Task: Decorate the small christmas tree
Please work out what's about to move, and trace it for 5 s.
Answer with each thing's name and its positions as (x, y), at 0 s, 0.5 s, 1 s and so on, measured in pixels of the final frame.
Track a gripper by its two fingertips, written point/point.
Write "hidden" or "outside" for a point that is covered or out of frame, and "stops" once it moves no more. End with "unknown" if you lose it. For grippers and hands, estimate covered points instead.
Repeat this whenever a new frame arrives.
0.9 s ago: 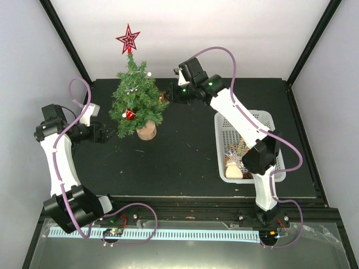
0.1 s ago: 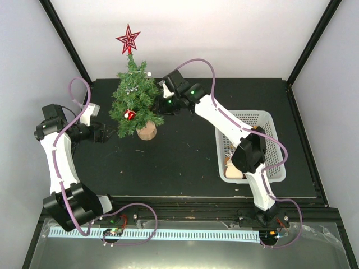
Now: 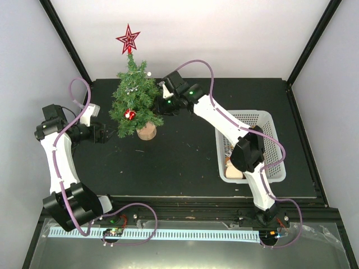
brown pine cone ornament: (158, 112) hidden hidden (165, 150) (166, 152) (166, 153) (166, 153) (167, 152) (167, 149) (165, 132) (158, 104)
robot's left gripper: (103, 126)/(117, 130) (103, 127)/(118, 131) (104, 128)/(118, 132) (98, 129)/(114, 133) (88, 125)/(108, 131) (90, 125)/(109, 130) (90, 126)/(109, 130) (92, 125)/(109, 129) stops
robot's right gripper: (152, 111)/(158, 112) (150, 109)/(160, 110) (154, 104)/(165, 105) (178, 115)/(190, 115) (184, 148)/(195, 147) (162, 153)/(175, 151) (167, 152)/(180, 149) (164, 155)/(175, 152) (164, 154)/(170, 153) (172, 135)/(178, 134) (163, 88)/(170, 87)

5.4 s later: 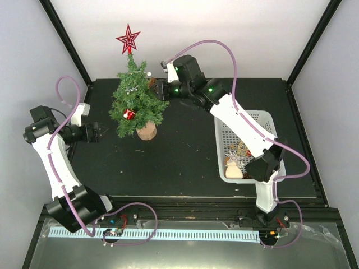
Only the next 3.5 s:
robot's left gripper: (95, 127)/(110, 128) (97, 130)/(112, 131) (98, 130)/(112, 131) (100, 133)/(114, 133) (100, 133)/(114, 133) (86, 127)/(102, 127) (66, 108)/(91, 115) (68, 110)/(94, 118)
robot's right gripper: (152, 89)/(158, 88) (147, 83)/(153, 83) (144, 88)/(151, 88) (143, 88)/(152, 88) (143, 85)/(156, 85) (151, 76)/(165, 77) (190, 118)/(205, 113) (214, 132)/(230, 125)

